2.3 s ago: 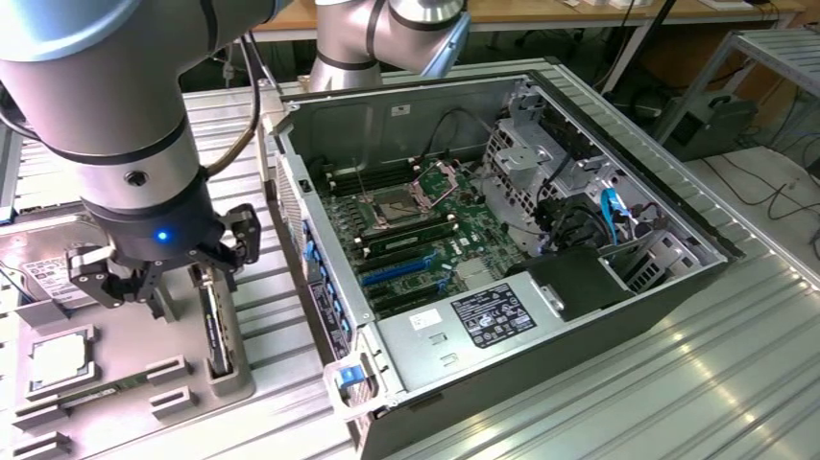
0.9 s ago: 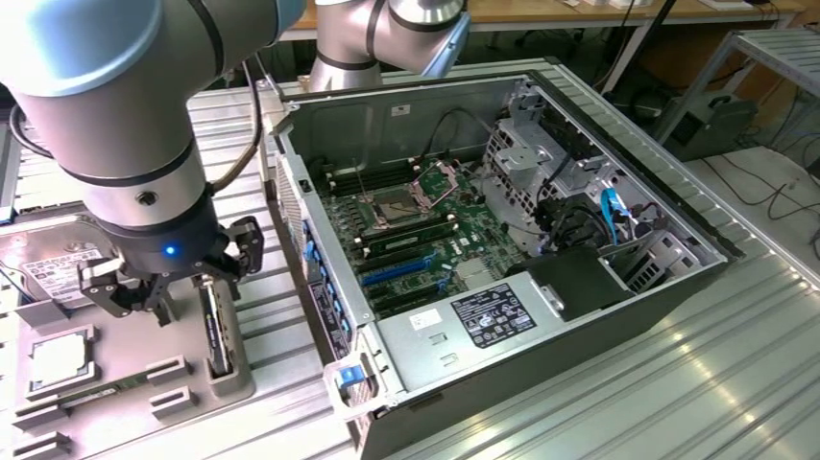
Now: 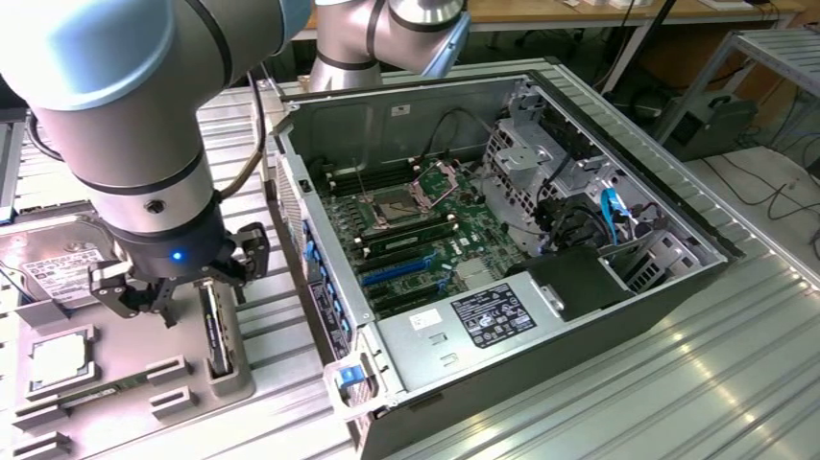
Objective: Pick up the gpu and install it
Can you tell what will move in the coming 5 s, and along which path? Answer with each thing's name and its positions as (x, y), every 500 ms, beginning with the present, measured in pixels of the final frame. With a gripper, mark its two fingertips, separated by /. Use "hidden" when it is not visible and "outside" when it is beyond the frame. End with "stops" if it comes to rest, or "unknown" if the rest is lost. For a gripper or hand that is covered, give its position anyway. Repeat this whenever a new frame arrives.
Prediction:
gripper: (238, 298)/(175, 318) (239, 301)/(177, 321) (241, 305)/(180, 325) (241, 308)/(181, 328) (243, 310)/(182, 329) (243, 310)/(182, 329) (239, 311)/(186, 328) (231, 315)/(196, 326) (225, 317)/(203, 325) stops

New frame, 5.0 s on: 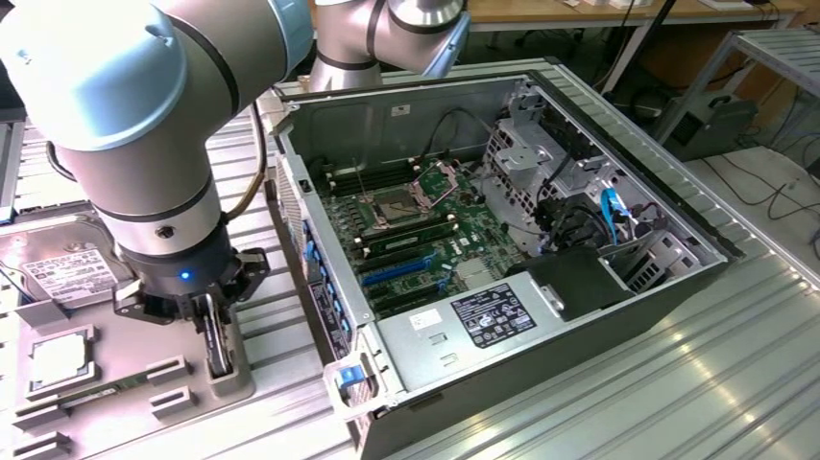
black graphics card: (214, 319) (210, 312) (206, 305) (201, 298) (198, 292) (196, 287) (194, 283) (193, 279) (191, 275) (189, 270) (188, 266)
gripper: (225, 317)/(203, 325) (223, 318)/(205, 324) (218, 305)/(199, 311) (215, 297)/(195, 303) (212, 290)/(192, 296) (211, 286)/(190, 292) (209, 283)/(189, 288) (208, 279)/(187, 284) (206, 275)/(185, 280) (205, 271)/(183, 277) (204, 267)/(181, 273)

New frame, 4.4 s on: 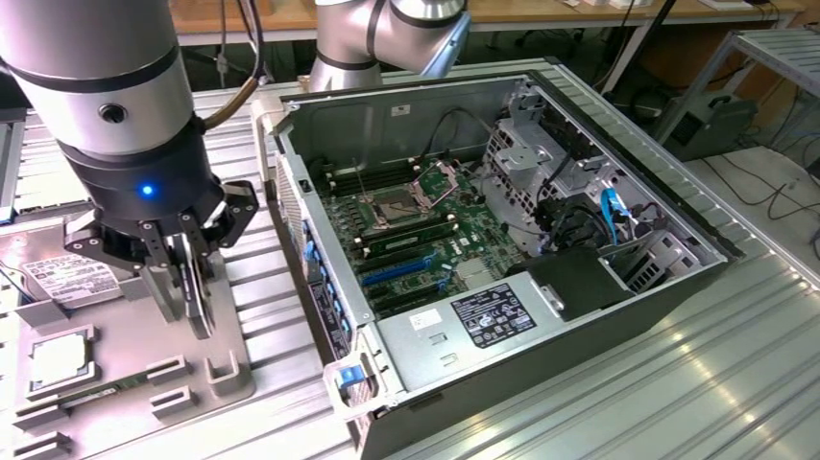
black graphics card: (190, 271) (188, 267) (186, 263) (184, 259) (183, 255) (181, 251) (179, 247) (176, 241) (174, 235) (171, 229) (168, 222)
gripper: (205, 272)/(184, 278) (204, 268)/(182, 274) (203, 264)/(180, 270) (202, 262)/(179, 268) (200, 258)/(178, 264) (199, 255)/(176, 261) (198, 252)/(174, 258) (196, 246)/(172, 252) (194, 242)/(170, 247) (192, 237)/(168, 243) (190, 231)/(165, 237)

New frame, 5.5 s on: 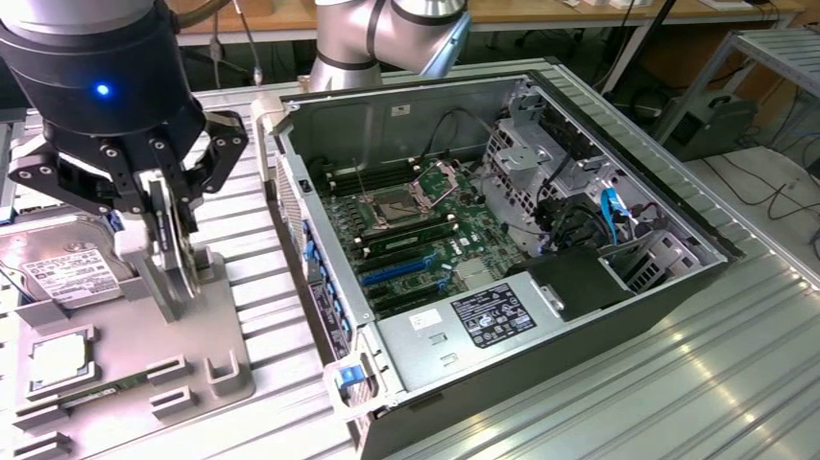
black graphics card: (165, 215) (162, 205) (159, 196) (156, 187) (152, 179) (150, 172) (148, 169) (149, 168) (156, 166) (163, 165) (167, 165)
gripper: (188, 226)/(163, 232) (185, 219)/(159, 225) (182, 210)/(155, 216) (179, 202)/(152, 208) (176, 195)/(148, 201) (173, 188)/(145, 193) (172, 185)/(144, 190) (173, 184)/(144, 190) (178, 184)/(150, 189) (183, 183)/(155, 188) (187, 182)/(159, 187)

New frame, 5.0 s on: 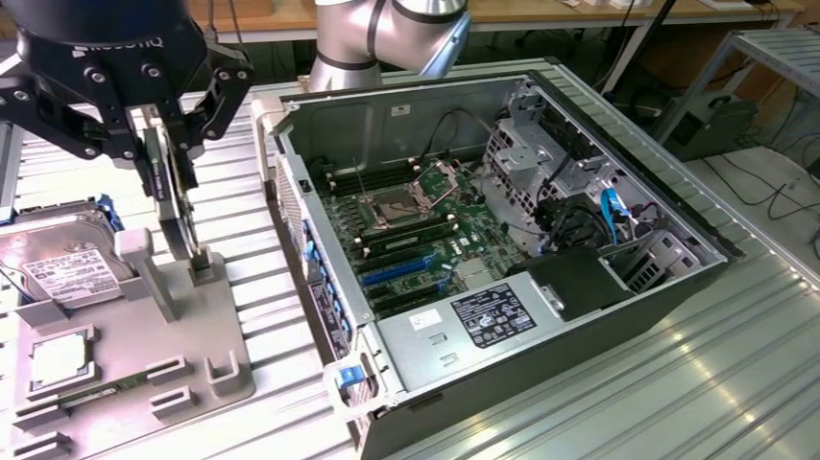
black graphics card: (167, 165) (171, 164) (175, 163) (181, 162) (187, 161) (193, 160) (199, 158) (204, 158) (210, 156) (217, 155) (225, 154)
gripper: (187, 182)/(159, 187) (191, 181)/(163, 187) (196, 180)/(168, 186) (200, 180)/(172, 185) (205, 179)/(178, 184) (211, 178)/(183, 183) (216, 177)/(189, 182) (221, 176)/(195, 181) (226, 175)/(200, 180) (233, 174)/(207, 179) (240, 173)/(214, 178)

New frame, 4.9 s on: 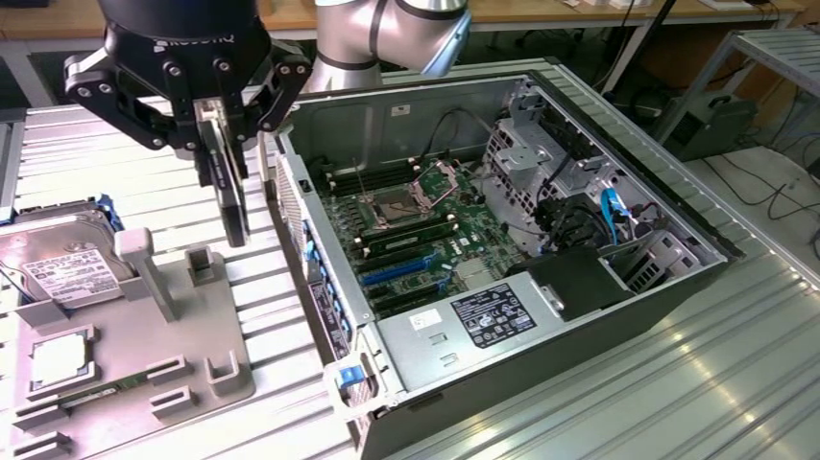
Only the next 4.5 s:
black graphics card: (223, 155) (231, 154) (240, 153) (249, 152) (258, 151) (264, 150) (271, 149) (278, 148) (286, 148) (292, 147)
gripper: (238, 173)/(213, 178) (246, 172)/(220, 177) (253, 170)/(228, 175) (263, 168)/(238, 173) (269, 167)/(244, 172) (274, 167)/(250, 171) (281, 165)/(257, 170) (287, 164)/(263, 169) (294, 163)/(270, 168) (302, 162)/(279, 166)

